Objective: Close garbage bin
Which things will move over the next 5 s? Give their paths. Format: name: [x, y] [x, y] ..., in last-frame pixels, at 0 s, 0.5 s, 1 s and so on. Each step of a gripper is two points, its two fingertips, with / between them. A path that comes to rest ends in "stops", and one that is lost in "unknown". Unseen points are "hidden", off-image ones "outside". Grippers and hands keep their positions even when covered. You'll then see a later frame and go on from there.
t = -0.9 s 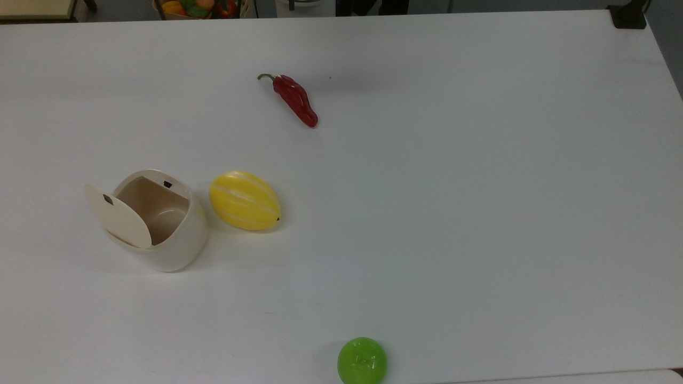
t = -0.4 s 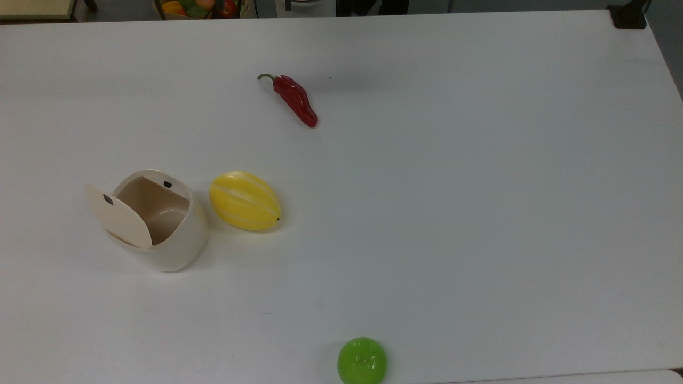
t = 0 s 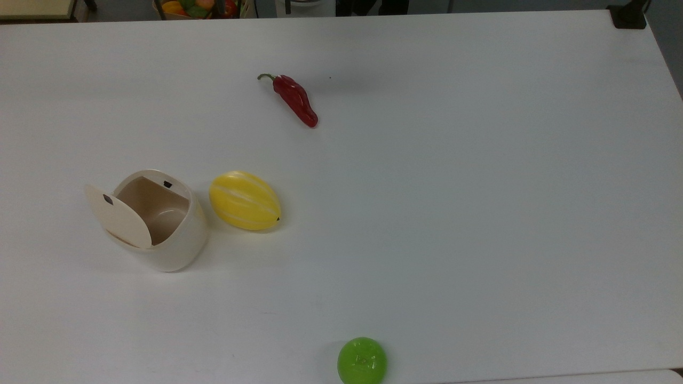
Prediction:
white garbage bin lid: [118, 218] [118, 218] [118, 218] [118, 218] [118, 218] [118, 218] [118, 218] [120, 218] [127, 214] [139, 210] [145, 209]
gripper: [226, 11]/[285, 11] [245, 18]/[271, 18] [258, 19]/[259, 19] [235, 63]/[236, 63] [169, 123]/[170, 123] [101, 163]/[102, 163] [77, 193]/[78, 193] [85, 205]/[85, 206] [106, 202]/[107, 202] [143, 195]/[143, 195] [157, 195]/[157, 195]

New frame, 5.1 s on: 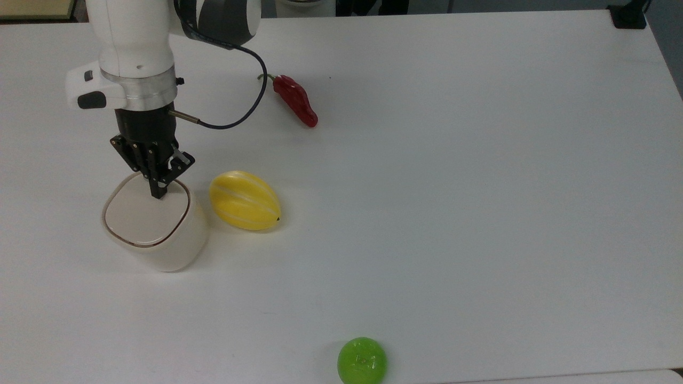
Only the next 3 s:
gripper: [159, 196]/[159, 196] [161, 197]/[161, 197] [161, 197]/[161, 197] [162, 181]/[162, 181] [228, 119]/[229, 119] [281, 49]/[282, 49] [268, 31]/[308, 35]

